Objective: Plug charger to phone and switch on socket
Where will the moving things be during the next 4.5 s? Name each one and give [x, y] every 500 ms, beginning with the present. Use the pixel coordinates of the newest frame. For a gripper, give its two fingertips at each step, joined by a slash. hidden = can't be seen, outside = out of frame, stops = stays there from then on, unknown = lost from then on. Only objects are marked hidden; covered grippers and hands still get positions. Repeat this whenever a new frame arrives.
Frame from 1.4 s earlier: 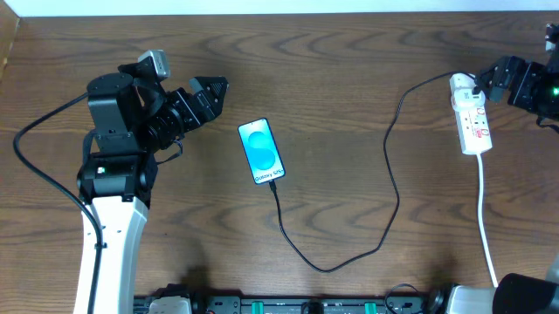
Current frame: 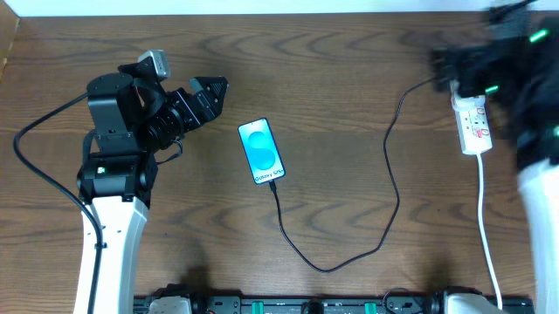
robot's left gripper: [192, 93]/[224, 81] [192, 93]/[224, 81] [192, 93]/[224, 81] [192, 93]/[224, 81] [191, 101]/[223, 87] [163, 123]/[210, 129] [159, 165]/[206, 169] [159, 175]/[204, 177] stops
robot's right gripper: [434, 48]/[487, 39] [405, 141]/[459, 117] [395, 188]/[441, 167] stops

